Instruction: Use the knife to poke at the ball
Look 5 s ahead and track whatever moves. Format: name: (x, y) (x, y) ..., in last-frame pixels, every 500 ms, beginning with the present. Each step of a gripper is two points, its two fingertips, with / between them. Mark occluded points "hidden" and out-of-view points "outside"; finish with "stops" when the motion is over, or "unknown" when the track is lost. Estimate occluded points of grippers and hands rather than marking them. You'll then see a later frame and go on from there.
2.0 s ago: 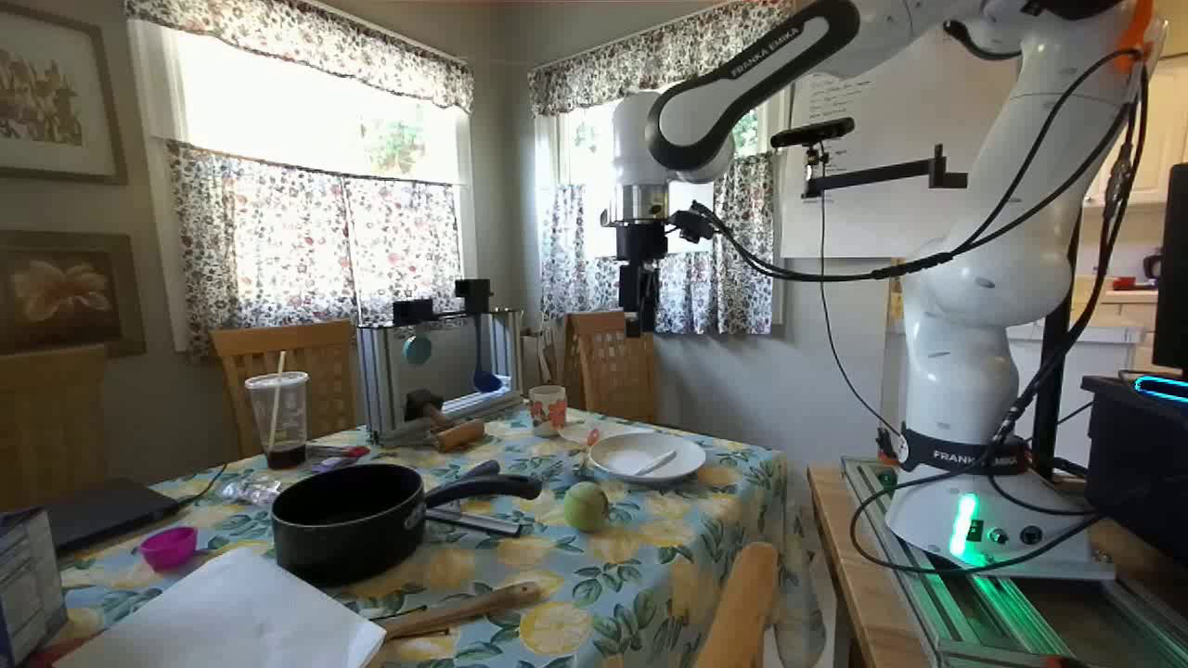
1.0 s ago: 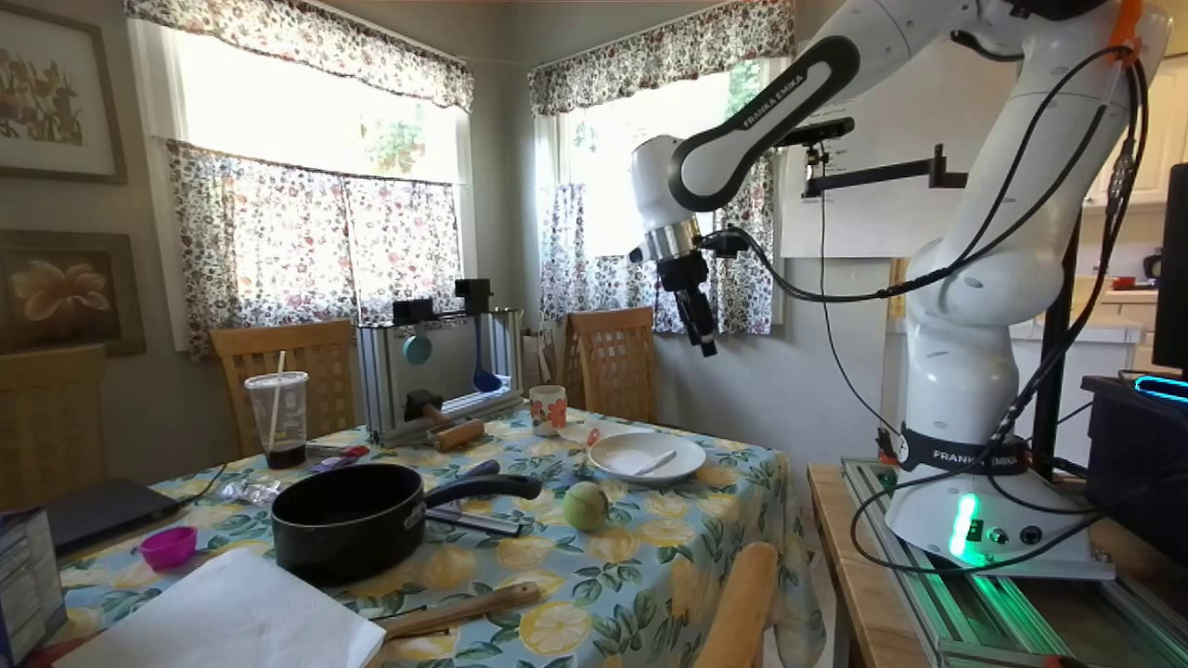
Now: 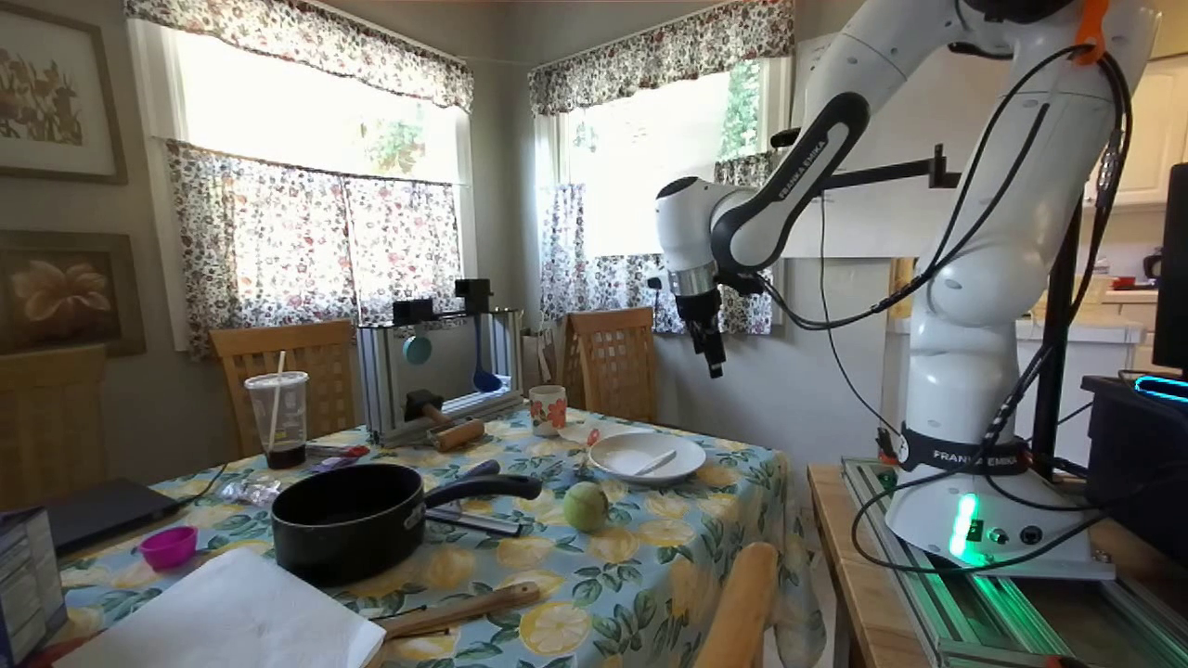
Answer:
gripper: (700, 352)/(714, 375) (693, 384)/(704, 414) (679, 410)/(692, 442) (666, 420)/(681, 452) (666, 420)/(681, 453) (658, 419)/(677, 452) (646, 423)/(664, 456) (644, 431)/(660, 462) (644, 437)/(659, 463) (648, 448)/(656, 462) (650, 454)/(658, 466)

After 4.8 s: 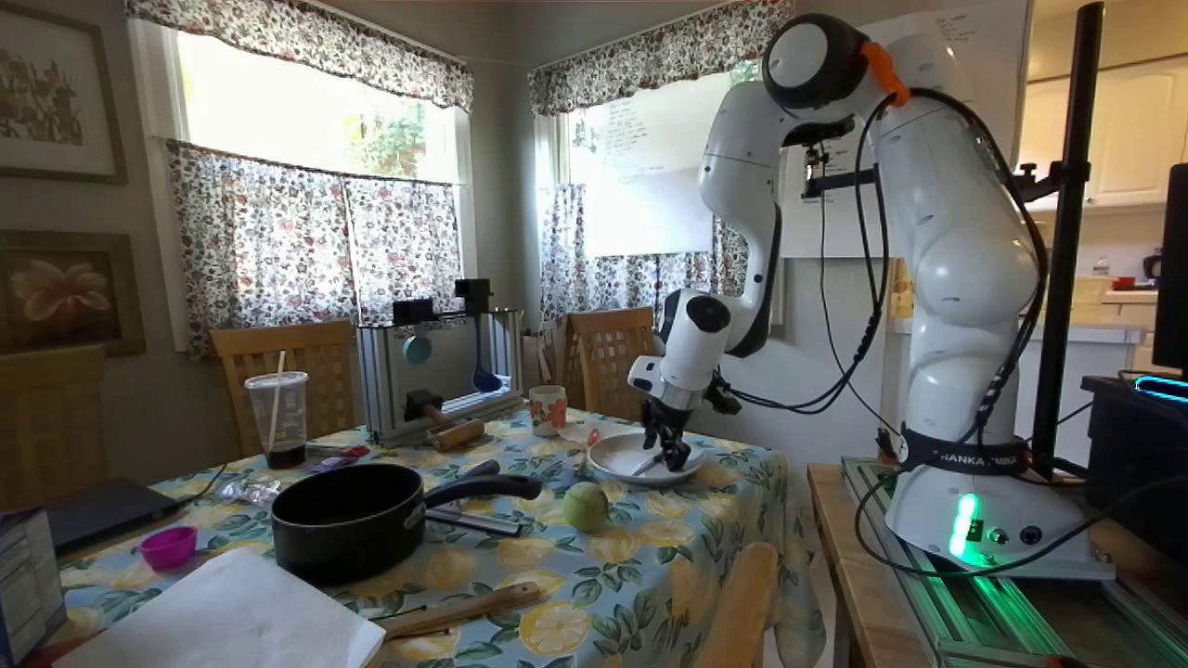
white plastic knife: (650, 462) (649, 463) (648, 464) (648, 467) (650, 472) (651, 475) (648, 476) (645, 477) (641, 477) (633, 471) (631, 445)
white plate: (646, 456) (649, 459) (651, 460) (653, 461) (658, 467) stops
gripper: (648, 449)/(657, 464) (652, 457)/(659, 465) (657, 459)/(660, 461) (658, 459)/(661, 461) (663, 462)/(665, 464) (675, 472)/(677, 474) (677, 474)/(678, 477) (666, 478)/(668, 481) (656, 483)/(658, 485) (648, 478)/(650, 480) (647, 453)/(649, 455)

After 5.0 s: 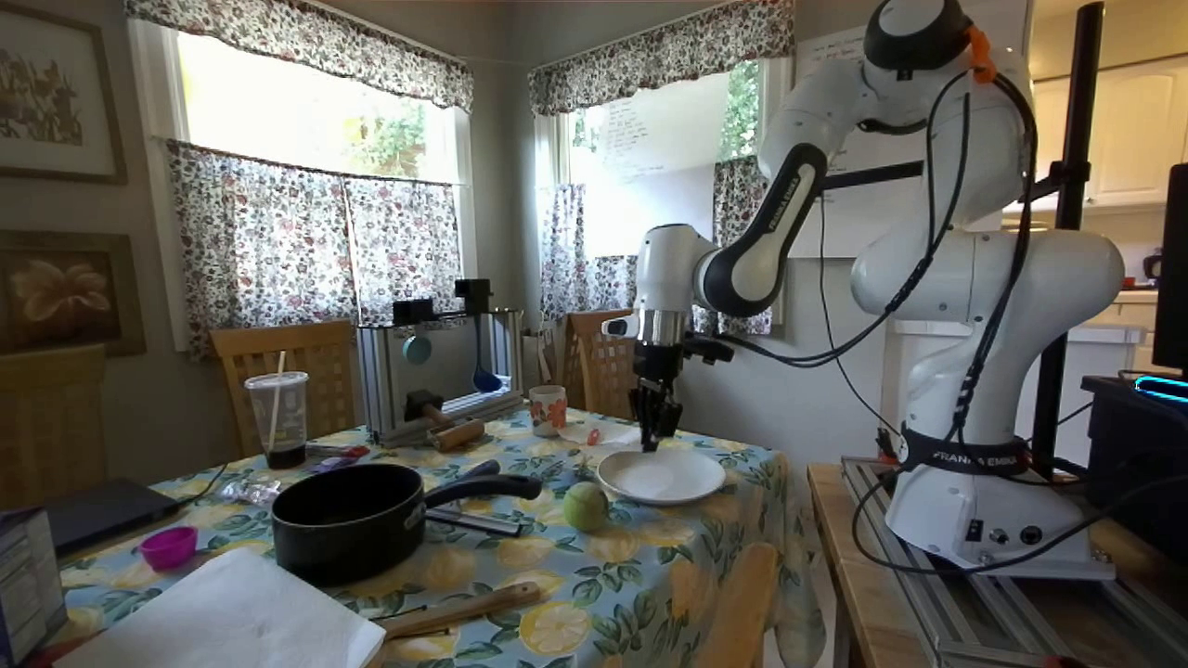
white plastic knife: (631, 445) (631, 410) (631, 424) (624, 445) (607, 466) (592, 477) (589, 472) (594, 459) (607, 464) stops
gripper: (647, 453)/(649, 455) (655, 409)/(657, 409) (655, 422)/(658, 422) (648, 444)/(651, 444) (635, 468)/(638, 468) (616, 480)/(618, 480) (613, 480)/(616, 480) (617, 462)/(620, 463) (641, 464)/(644, 464) stops

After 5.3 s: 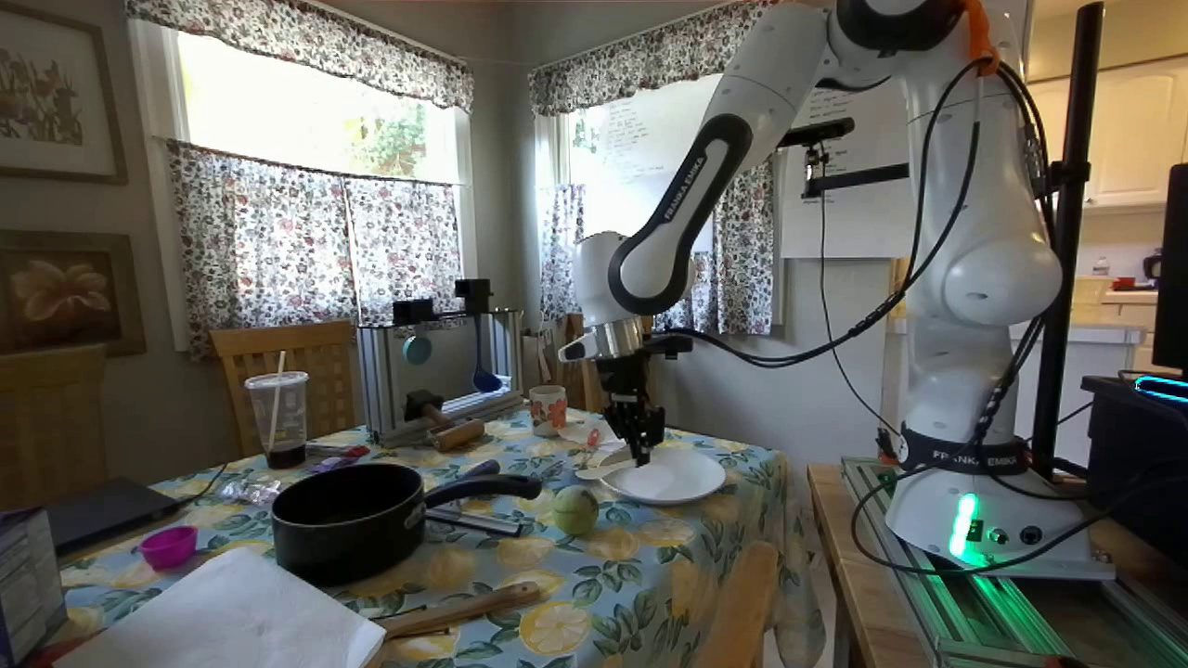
white plastic knife: (614, 468) (613, 471) (613, 471) (606, 470) (600, 482) (583, 489) (583, 493) (588, 497) (594, 489) (601, 480) (616, 469)
gripper: (641, 464)/(644, 465) (636, 467)/(640, 468) (635, 466)/(639, 467) (628, 468)/(631, 469) (624, 478)/(627, 479) (604, 483)/(607, 484) (602, 496)/(606, 497) (610, 493)/(614, 494) (613, 484)/(617, 485) (628, 471)/(631, 472) (644, 457)/(648, 458)

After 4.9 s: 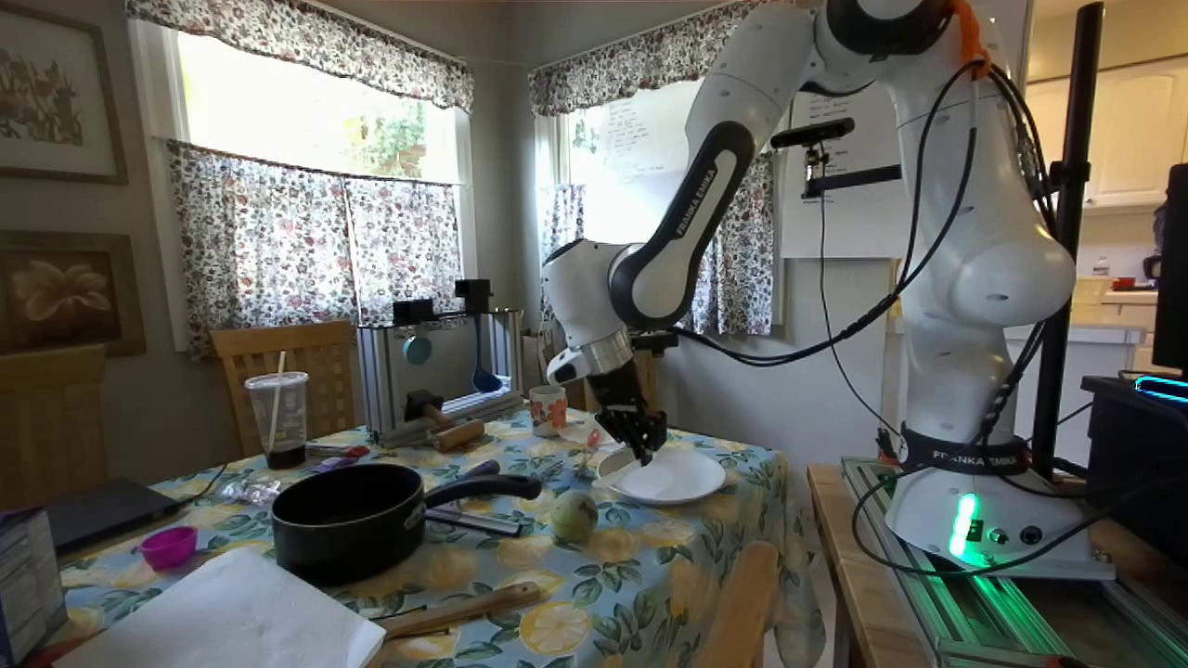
white plastic knife: (616, 473) (615, 459) (616, 466) (602, 473) (588, 480) (575, 489) (557, 493) (566, 492) (586, 486) (610, 476) (601, 464)
green tennis ball: (574, 516) (574, 516) (574, 516) (566, 516) (558, 516) (547, 519) (536, 520) (541, 518) (553, 518) (570, 518) (570, 520)
gripper: (644, 462)/(647, 463) (641, 448)/(644, 449) (642, 452)/(645, 454) (634, 463)/(637, 464) (614, 470)/(617, 471) (600, 482)/(603, 484) (580, 489)/(583, 490) (584, 489)/(588, 491) (612, 480)/(616, 482) (638, 466)/(641, 467) (625, 458)/(628, 459)

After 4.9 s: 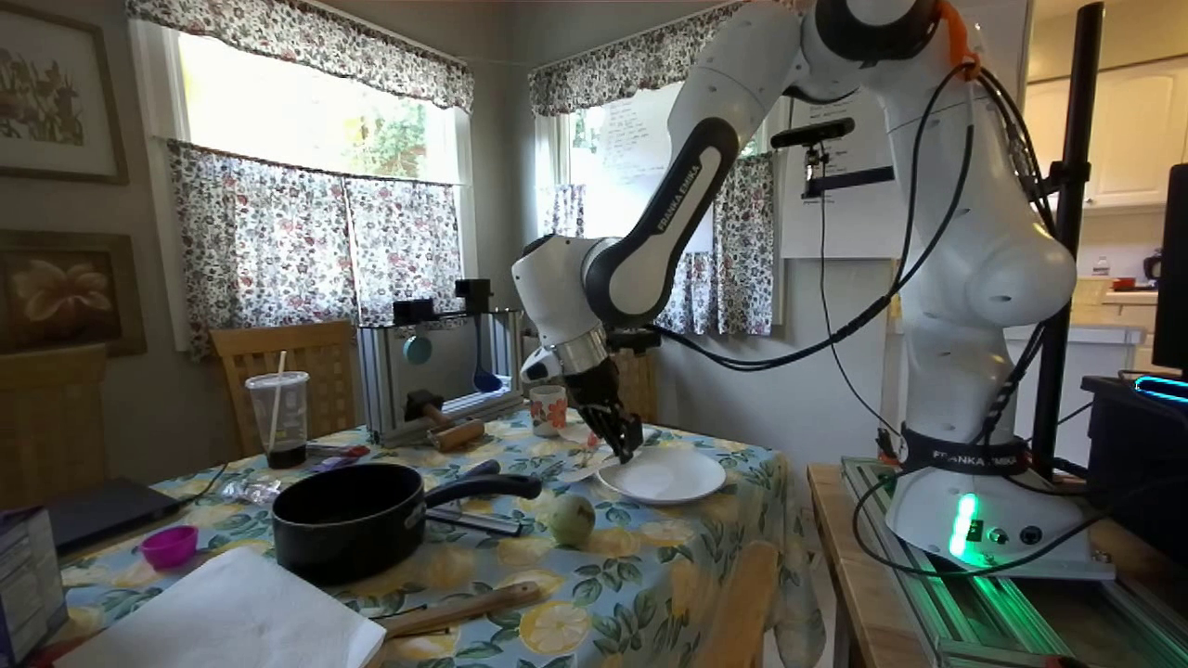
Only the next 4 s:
white plastic knife: (596, 468) (638, 438) (656, 418) (663, 429) (661, 452) (659, 461) (659, 468) (659, 476) (659, 481)
gripper: (625, 459)/(627, 461) (669, 436)/(671, 436) (688, 421)/(690, 420) (685, 434)/(687, 434) (675, 456)/(676, 456) (665, 467)/(666, 467) (666, 461)/(670, 463) (630, 429)/(635, 438) (609, 377)/(603, 396)

